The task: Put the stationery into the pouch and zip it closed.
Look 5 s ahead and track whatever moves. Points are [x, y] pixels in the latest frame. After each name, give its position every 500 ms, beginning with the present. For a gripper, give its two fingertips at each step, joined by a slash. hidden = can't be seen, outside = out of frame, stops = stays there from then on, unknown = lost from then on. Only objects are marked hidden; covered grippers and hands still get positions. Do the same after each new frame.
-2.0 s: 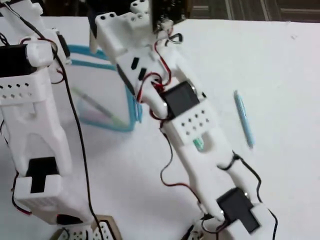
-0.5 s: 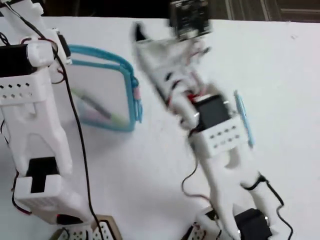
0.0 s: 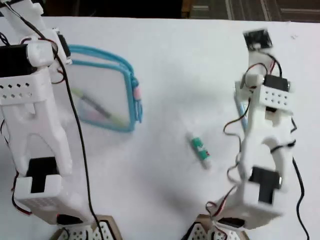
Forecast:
light blue pen: [244, 119] [244, 119] [235, 98] [227, 76] [187, 40] [132, 16] [111, 40] [104, 67] [106, 90] [102, 103] [102, 103]
right gripper: [239, 97]/[260, 96] [234, 106]/[251, 105] [230, 84]/[243, 84] [226, 63]/[235, 63] [190, 28]/[197, 29] [136, 0]/[143, 0] [109, 13]/[117, 14] [96, 35]/[104, 37] [87, 23]/[115, 23] [179, 67]/[204, 62] [187, 149]/[209, 141]

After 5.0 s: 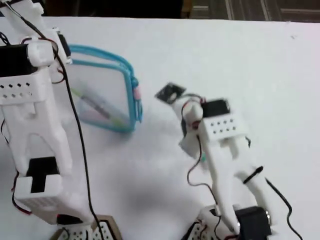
green and white glue stick: [199, 149] hidden hidden hidden hidden [157, 19] hidden hidden hidden hidden [107, 106]
right gripper: [187, 149]/[209, 141] [189, 151]/[210, 144] [191, 152]/[208, 145] [193, 145]/[204, 141] [183, 96]/[195, 94] [142, 20]/[159, 20] [122, 34]/[138, 34] [102, 48]/[117, 48] [92, 63]/[106, 63] [118, 84]/[135, 80] [145, 106]/[164, 98]

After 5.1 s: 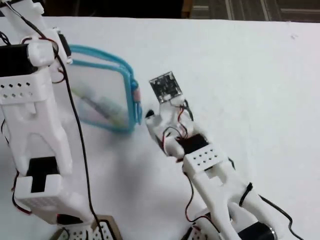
clear pouch with blue zipper: [99, 88] [98, 88] [98, 86] [99, 79] [99, 77] [99, 77] [98, 78] [98, 78] [99, 80] [106, 83] [116, 87]
light blue pen: [102, 104] [101, 104] [101, 101] [102, 95] [102, 94] [102, 94] [102, 94] [102, 94] [102, 96] [107, 100] [117, 102]
green and white glue stick: [107, 106] [106, 106] [107, 102] [111, 95] [110, 91] [111, 92] [111, 92] [111, 92] [111, 95] [116, 101] hidden
cream white pen: [100, 104] [99, 104] [99, 101] [100, 96] [100, 95] [100, 95] [100, 95] [100, 95] [100, 97] [106, 101] hidden
green and black highlighter: [98, 107] [96, 107] [96, 105] [98, 100] [98, 98] [98, 98] [98, 98] [98, 98] [98, 100] [104, 102] hidden
left gripper: [60, 56]/[65, 56] [59, 56]/[64, 56] [59, 56]/[64, 56] [59, 56]/[64, 56] [59, 56]/[64, 56] [59, 56]/[64, 56] [59, 56]/[64, 56] [59, 56]/[64, 56] [59, 56]/[64, 56] [68, 53]/[73, 53] [89, 46]/[110, 44]
right gripper: [150, 110]/[170, 101] [140, 112]/[156, 104] [135, 105]/[147, 98] [137, 85]/[144, 82] [147, 61]/[152, 59] [172, 27]/[178, 25] [193, 6]/[199, 3] [203, 6]/[215, 1] [206, 5]/[231, 2] [203, 0]/[231, 0] [182, 8]/[193, 0]

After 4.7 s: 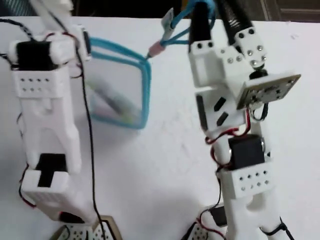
clear pouch with blue zipper: [114, 83] [117, 89] [115, 87] [113, 87] [112, 88] [111, 88] [98, 85] [100, 85] [96, 87] [93, 93] [91, 99]
left gripper: [80, 49]/[86, 49] [95, 44]/[126, 41] [74, 27]/[108, 23] [60, 96]/[97, 99] [81, 119]/[118, 124] [121, 106]/[153, 108] [93, 95]/[118, 93] [98, 103]/[105, 103] [82, 108]/[88, 109] [71, 117]/[77, 117] [67, 119]/[74, 120]
right gripper: [201, 0]/[214, 0] [170, 14]/[179, 0] [162, 14]/[173, 0] [152, 4]/[163, 0] [144, 0]/[156, 0] [141, 0]/[153, 0] [140, 0]/[151, 0] [139, 0]/[150, 0] [162, 0]/[171, 0] [176, 0]/[183, 0] outside

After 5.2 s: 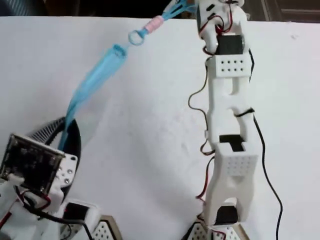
clear pouch with blue zipper: [90, 100] [64, 65] [60, 67] [62, 77] [98, 86] [124, 114] [140, 128] [143, 131] stops
left gripper: [66, 118]/[73, 119] [49, 83]/[56, 84] [54, 71]/[60, 72] [61, 70]/[67, 70] [97, 90]/[102, 92] [124, 119]/[129, 123] [125, 114]/[147, 132] [80, 119]/[97, 124] [75, 134]/[82, 136] [82, 146]/[88, 147] [83, 150]/[89, 152]
right gripper: outside [127, 32]/[145, 23] [122, 65]/[145, 39] [138, 93]/[167, 53] [209, 114]/[250, 90] [224, 130]/[270, 113] [233, 128]/[266, 118] [228, 134]/[244, 132] [218, 146]/[225, 146] [210, 158]/[217, 157] [208, 166]/[214, 165]

